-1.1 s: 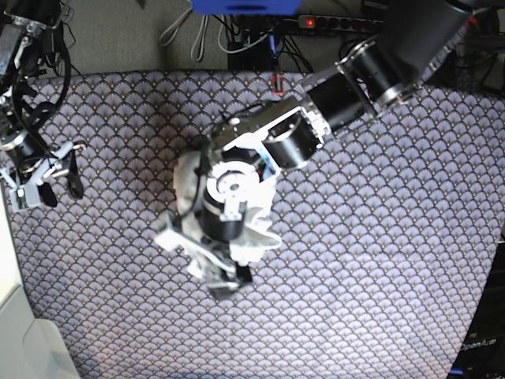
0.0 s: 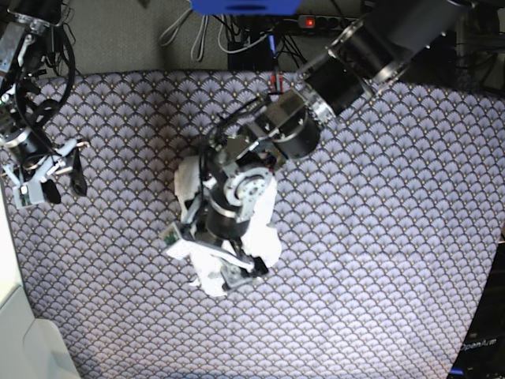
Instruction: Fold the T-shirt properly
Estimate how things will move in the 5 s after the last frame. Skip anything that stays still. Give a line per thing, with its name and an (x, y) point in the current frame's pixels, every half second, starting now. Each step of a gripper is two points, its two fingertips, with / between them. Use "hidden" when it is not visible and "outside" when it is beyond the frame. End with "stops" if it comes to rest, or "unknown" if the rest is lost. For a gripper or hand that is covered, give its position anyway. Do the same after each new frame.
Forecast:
robot's left gripper: (234, 290)/(210, 251) (407, 298)/(358, 288) (475, 192)/(430, 192) (490, 157)/(447, 160) (489, 159)/(445, 162) stops
robot's right gripper: (85, 192)/(62, 199) (144, 227)/(120, 241) (243, 257)/(242, 258) (249, 267)/(248, 268) (214, 265)/(214, 265) (226, 277)/(225, 278) (276, 231)/(275, 231) (265, 240)/(264, 240) (266, 238)/(265, 239) (252, 195)/(251, 195) (234, 188)/(233, 189)

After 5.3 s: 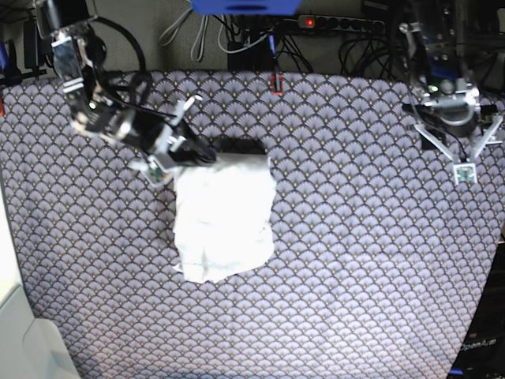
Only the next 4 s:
robot's left gripper: (480, 145)/(448, 149) (479, 117)/(463, 119) (469, 81)/(469, 81) (448, 37)/(448, 37) (433, 14)/(433, 14) (407, 15)/(407, 15) (361, 25)/(361, 25) (346, 32)/(346, 32) (344, 33)/(344, 33)
robot's right gripper: (215, 160)/(214, 161) (123, 124)/(122, 124) (65, 84)/(64, 85) (43, 35)/(42, 35) (62, 1)/(61, 1) outside outside (100, 3)/(99, 3) (123, 8)/(122, 9)

